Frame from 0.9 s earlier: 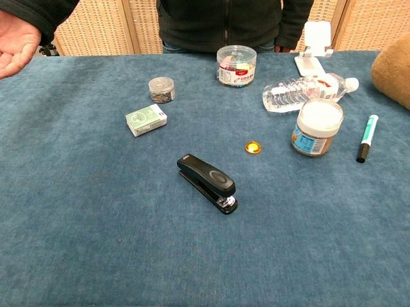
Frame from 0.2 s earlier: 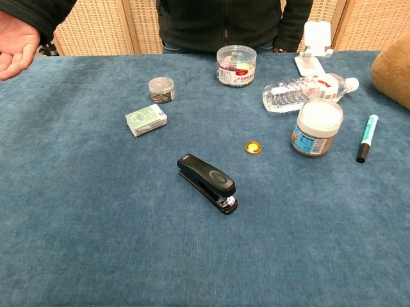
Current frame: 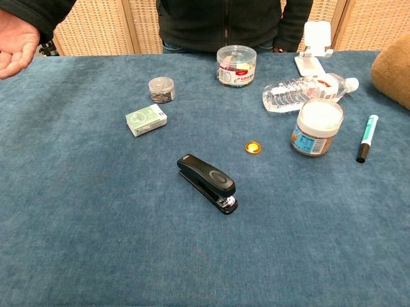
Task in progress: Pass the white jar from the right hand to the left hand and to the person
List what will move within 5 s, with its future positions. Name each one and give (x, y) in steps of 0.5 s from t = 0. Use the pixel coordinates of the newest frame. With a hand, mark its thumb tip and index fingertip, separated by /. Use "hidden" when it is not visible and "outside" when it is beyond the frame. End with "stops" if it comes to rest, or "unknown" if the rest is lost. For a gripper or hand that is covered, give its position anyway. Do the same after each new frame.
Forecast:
white-lidded jar with blue label: (317, 127) (317, 127) (317, 127) (318, 129) (313, 91) (218, 59) (133, 133) (132, 176) (138, 195) stops
right robot hand: outside (370, 123)/(324, 43) (330, 134)/(295, 69) (318, 140)/(302, 105) (312, 104)/(297, 67) (215, 77)/(190, 31) (132, 161)/(103, 113) (141, 193)/(104, 135) (179, 182)/(115, 88) outside outside

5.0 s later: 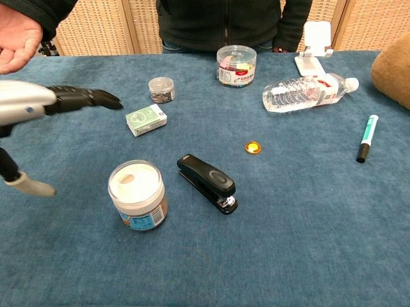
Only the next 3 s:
white-lidded jar with blue label: (138, 195) (136, 195) (126, 173) (91, 96) (35, 54) (1, 30) (1, 32)
left robot hand: (55, 193)/(122, 107) (100, 210)/(146, 155) (122, 197)/(149, 160) (97, 129)/(123, 87) outside outside outside
human hand on the left: (24, 59)/(1, 71) (25, 61)/(2, 73) (26, 60)/(3, 73) (25, 55)/(2, 69) (17, 49)/(1, 66) (8, 42)/(1, 64) (1, 36)/(1, 63)

